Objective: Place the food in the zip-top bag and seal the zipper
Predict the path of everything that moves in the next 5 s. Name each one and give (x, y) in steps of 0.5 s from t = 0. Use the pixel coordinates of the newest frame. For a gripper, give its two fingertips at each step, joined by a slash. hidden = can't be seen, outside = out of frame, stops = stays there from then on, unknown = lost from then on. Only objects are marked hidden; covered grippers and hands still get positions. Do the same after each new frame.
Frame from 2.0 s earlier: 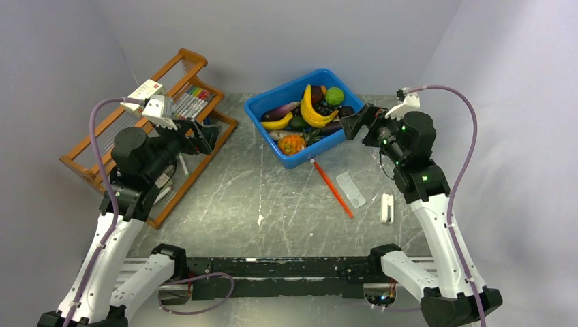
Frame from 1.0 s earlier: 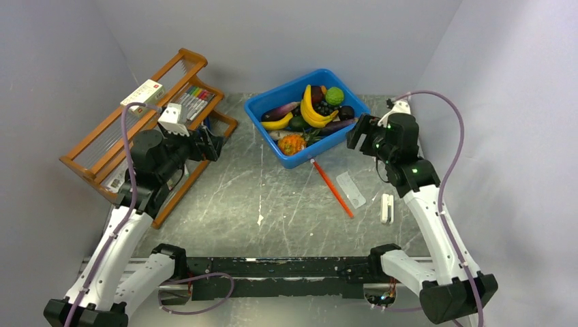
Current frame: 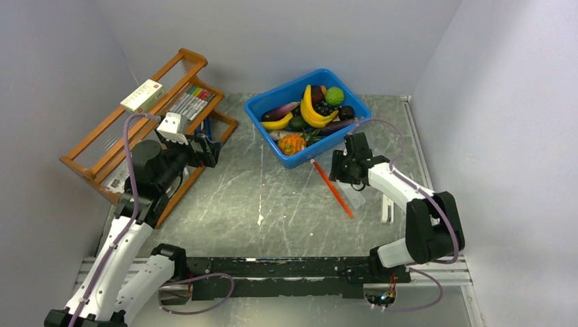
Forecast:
clear zip-top bag with red zipper: (356, 173) (356, 173) (355, 173) (352, 175) (349, 178) (335, 185) (321, 188) (312, 189) (306, 201) stops
robot's left gripper: (193, 135)/(221, 141) (193, 135)/(220, 141) (192, 135)/(220, 142) (192, 135)/(220, 142) (191, 135)/(219, 142) (193, 136)/(220, 142) (210, 150)/(231, 152) (240, 170)/(249, 168) (258, 178)/(264, 173) (258, 179)/(265, 175) (223, 158)/(236, 156)
robot's right gripper: (330, 178)/(343, 180) (325, 184)/(340, 185) (319, 186)/(329, 185) (327, 187)/(332, 186) (322, 187)/(322, 186) (305, 196)/(306, 196) (291, 192)/(292, 192) (283, 182)/(284, 182) (278, 182)/(278, 181) (279, 195)/(287, 194) (270, 209)/(281, 205)

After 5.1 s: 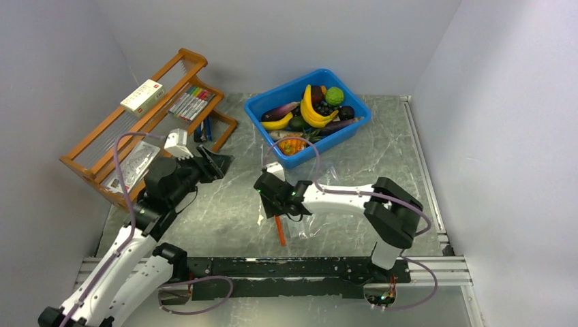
clear zip-top bag with red zipper: (305, 204) (306, 202) (309, 203) (300, 201) (300, 202) (300, 202) (300, 203) (299, 204) (297, 205) (290, 201) (272, 186)
robot's left gripper: (219, 158)/(232, 156) (211, 160)/(226, 157) (219, 166)/(233, 163) (241, 185)/(248, 183) (258, 193)/(262, 190) (267, 195)/(271, 193) (271, 198)/(274, 196) (273, 188)/(274, 188) (275, 190)/(275, 190) (274, 190)/(274, 190) (258, 153)/(261, 153)
robot's right gripper: (268, 210)/(279, 206) (274, 207)/(276, 206) (279, 208)/(280, 208) (275, 197)/(276, 197) (275, 197)/(276, 196) (277, 199)/(278, 198) (277, 199)/(277, 199) (272, 198)/(281, 196) (276, 200)/(285, 198) (279, 197)/(280, 197) (260, 169)/(260, 168)

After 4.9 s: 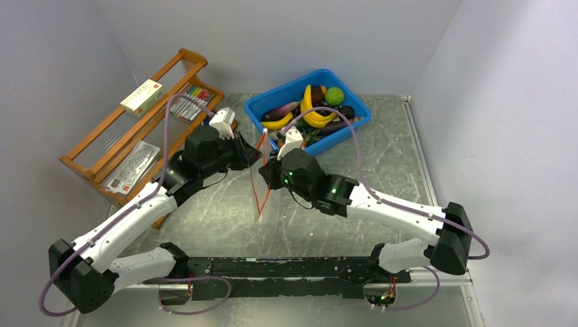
clear zip-top bag with red zipper: (273, 186) (263, 182) (257, 168) (255, 174) (254, 175) (251, 170) (249, 166) (246, 162) (250, 167) (250, 175) (249, 176)
robot's left gripper: (260, 154)/(262, 154) (248, 167)/(251, 167) (238, 143)/(239, 143) (235, 153)/(249, 156) (245, 163)/(261, 167) (228, 153)/(233, 154) (237, 160)/(252, 162) (228, 154)/(230, 154) (232, 153)/(234, 154) (243, 158)/(245, 158) (236, 155)/(238, 155)
robot's right gripper: (260, 169)/(261, 169) (268, 170)/(269, 169) (276, 161)/(276, 160) (262, 164)/(263, 164) (259, 165)/(260, 165) (257, 157)/(258, 157) (252, 157)/(252, 157) (261, 159)/(261, 159) (275, 168)/(276, 168) (273, 171)/(273, 171) (277, 171)/(278, 171)

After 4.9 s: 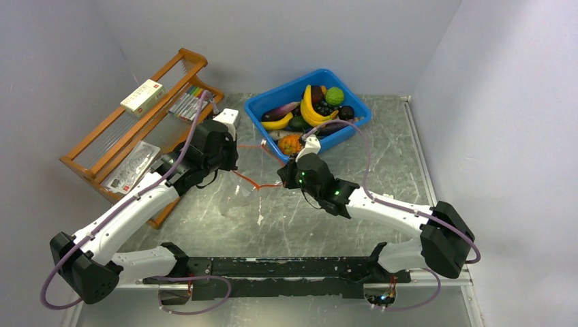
clear zip-top bag with red zipper: (249, 176) (243, 174) (238, 174) (236, 174) (233, 174) stops
yellow banana bunch: (314, 110) (314, 110) (314, 110) (314, 110) (314, 110) (314, 110) (314, 110) (313, 110) (312, 109) (311, 101) (287, 118)
robot's right gripper: (278, 171)/(279, 171) (263, 163)/(273, 160) (283, 141)/(295, 136) (297, 118)/(308, 115) (297, 113)/(310, 108) (300, 108)/(311, 103) (303, 107)/(311, 104) (306, 107)/(310, 105) (306, 107)/(310, 106) (307, 97)/(312, 96) (290, 125)/(293, 121)

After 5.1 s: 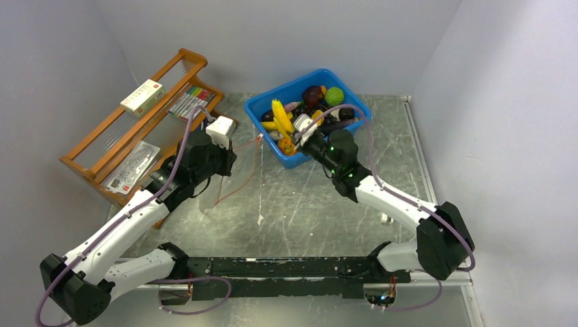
clear zip-top bag with red zipper: (231, 174) (234, 174) (240, 170) (245, 172) (246, 171) (247, 170) (249, 169) (252, 168) stops
yellow banana bunch: (284, 121) (290, 113) (289, 116) (284, 118) (265, 126) (267, 128) (269, 131) (265, 142) (263, 150) (262, 153) (260, 160)
robot's left gripper: (234, 155)/(236, 155) (238, 155)/(240, 155) (242, 146)/(244, 147) (247, 146)/(249, 146) stops
robot's right gripper: (288, 129)/(292, 125) (293, 123)/(297, 119) (293, 121)/(296, 120) (293, 123)/(293, 122) (274, 130)/(273, 129) (277, 128)/(277, 128) (278, 134)/(278, 134) (274, 147)/(275, 146) (268, 157)/(270, 154) (266, 163)/(269, 157) (260, 167)/(266, 157)

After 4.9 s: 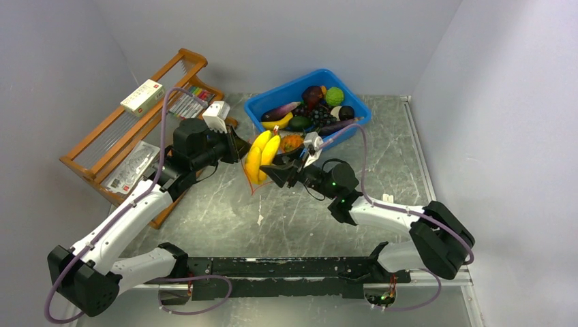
yellow banana bunch: (262, 157) (249, 184) (248, 183) (245, 180) stops
robot's left gripper: (251, 146)/(253, 146) (251, 147)/(252, 147) (247, 147)/(249, 147) (239, 143)/(240, 143) (243, 150)/(244, 150) stops
robot's right gripper: (260, 165)/(266, 157) (262, 164)/(270, 154) (270, 143)/(281, 138) (296, 111)/(310, 107) (315, 103)/(332, 99) (328, 95)/(345, 91) (327, 100)/(343, 94) (324, 103)/(342, 96) (326, 100)/(342, 92) (326, 101)/(341, 95) (330, 92)/(347, 88)

